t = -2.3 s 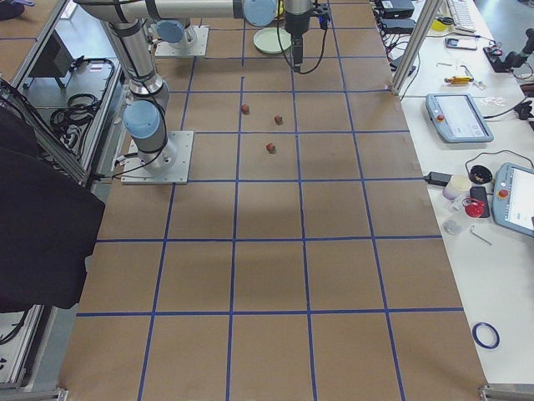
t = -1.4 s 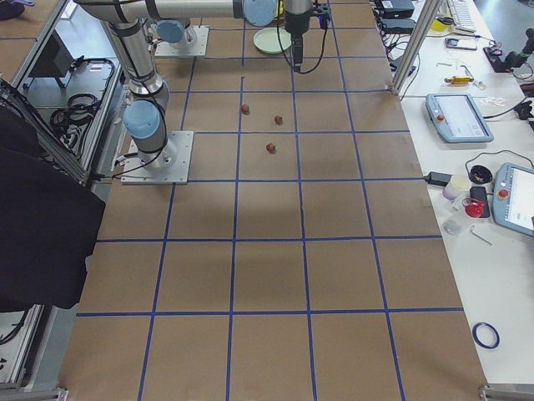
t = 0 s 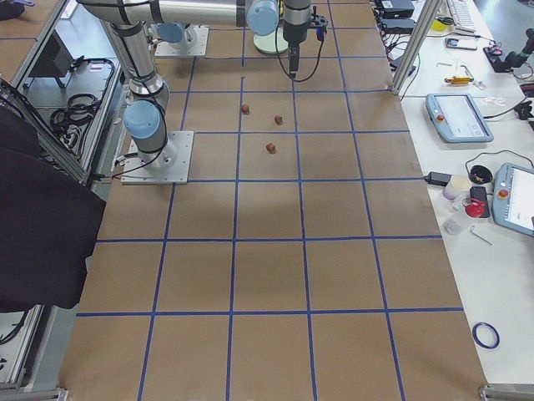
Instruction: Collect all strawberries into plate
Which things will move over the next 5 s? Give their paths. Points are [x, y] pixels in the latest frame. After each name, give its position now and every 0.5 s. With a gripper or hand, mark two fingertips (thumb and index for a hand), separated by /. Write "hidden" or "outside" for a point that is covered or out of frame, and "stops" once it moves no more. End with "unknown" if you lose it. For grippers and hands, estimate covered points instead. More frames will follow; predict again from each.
red strawberry: [270, 148] [270, 148] [270, 148] [270, 148] [270, 148] [270, 148] [271, 148] [273, 145] [285, 132] [290, 115] [287, 98]
robot's right gripper: [292, 60]/[293, 76] [285, 87]/[286, 103] [277, 119]/[278, 135] [269, 131]/[270, 147] [268, 134]/[269, 150] [269, 137]/[270, 152] [269, 141]/[270, 152] [272, 144]/[272, 150] [284, 134]/[284, 139] [290, 111]/[291, 116] [285, 89]/[286, 94]

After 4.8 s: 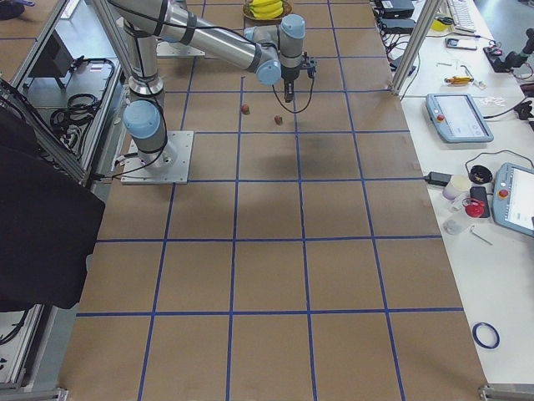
red strawberry: [288, 100] [285, 95] [283, 89] [281, 83] [280, 83] [280, 83] [279, 83] hidden hidden hidden hidden
robot's right gripper: [287, 96]/[288, 101] [284, 79]/[285, 84] [283, 78]/[284, 83] [280, 79]/[281, 84] [279, 76]/[280, 85] [280, 71]/[281, 85] [285, 91]/[286, 104] [280, 105]/[283, 119] [275, 111]/[277, 125] [276, 114]/[278, 125] [278, 117]/[279, 123]

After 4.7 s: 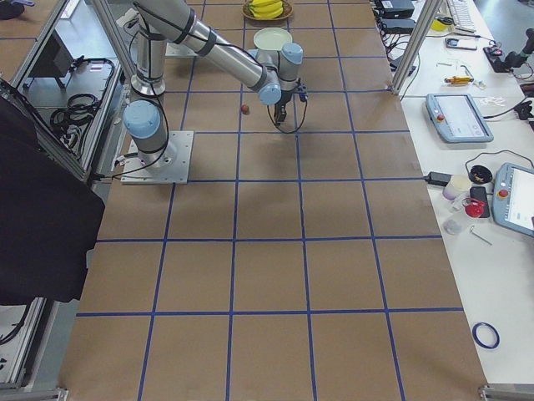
dark red strawberry: [278, 119] [280, 118] [282, 104] [283, 88] [285, 73] hidden hidden hidden hidden hidden hidden
human hand: outside outside outside outside outside outside [13, 9]/[18, 3] [26, 13]/[13, 4] [30, 17]/[14, 7] [32, 20]/[15, 11] [35, 24]/[16, 14]
robot's right gripper: [276, 115]/[278, 125] [279, 117]/[280, 121] [286, 101]/[286, 107] [287, 80]/[287, 85] [288, 66]/[288, 71] [280, 67]/[279, 72] [277, 69]/[276, 74] [278, 63]/[276, 74] [277, 56]/[277, 71] [271, 67]/[272, 81] [253, 88]/[253, 101]

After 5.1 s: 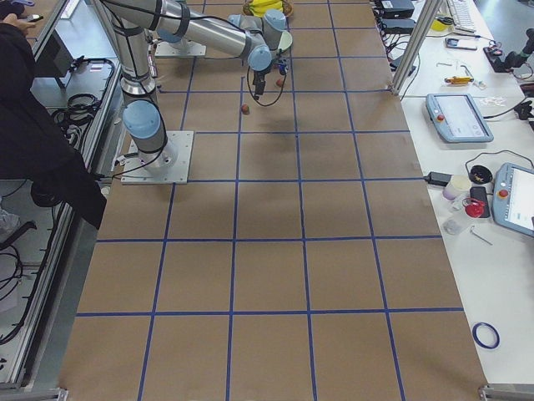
red strawberry: [244, 109] [244, 109] [244, 109] [246, 107] [254, 95] [262, 84] [267, 73] stops
human hand: [35, 25]/[17, 15] [27, 35]/[12, 26] [19, 44]/[8, 36] [12, 53]/[4, 45] outside outside outside outside outside outside outside
robot's right gripper: [250, 91]/[250, 104] [244, 99]/[244, 112] [245, 101]/[245, 114] [246, 107]/[245, 112] [252, 102]/[252, 107] [263, 80]/[263, 85] [268, 70]/[267, 75] [265, 69]/[264, 74] [263, 67]/[262, 75] [268, 57]/[267, 71] [286, 58]/[284, 72]

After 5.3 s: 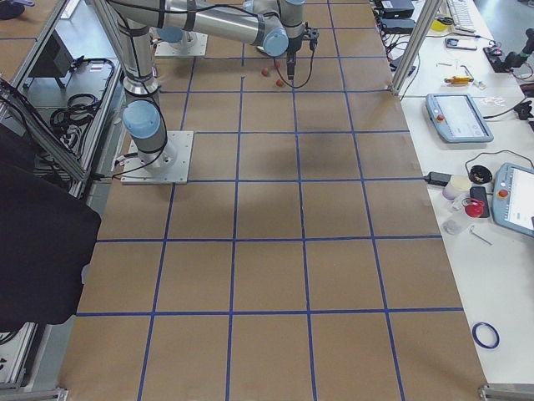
robot's left gripper: outside outside outside outside outside outside outside/[278, 9] [281, 18]/[280, 29] [281, 35]/[281, 45] [282, 51]/[283, 60] [280, 58]/[282, 68]

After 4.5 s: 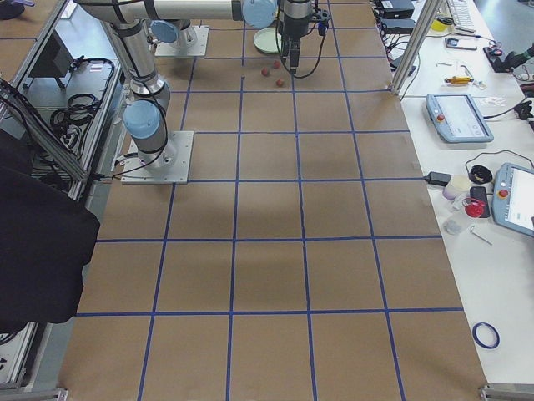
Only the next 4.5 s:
dark red strawberry: [276, 64] [276, 64] [276, 64] [277, 64] hidden hidden hidden hidden hidden [270, 36]
robot's left gripper: [282, 52]/[283, 62] [280, 59]/[281, 68] [275, 62]/[276, 70] [276, 64]/[277, 68] [278, 57]/[278, 61] [275, 38]/[275, 42] [270, 31]/[269, 35] [270, 32]/[270, 36] [270, 32]/[269, 36] [271, 28]/[269, 36]

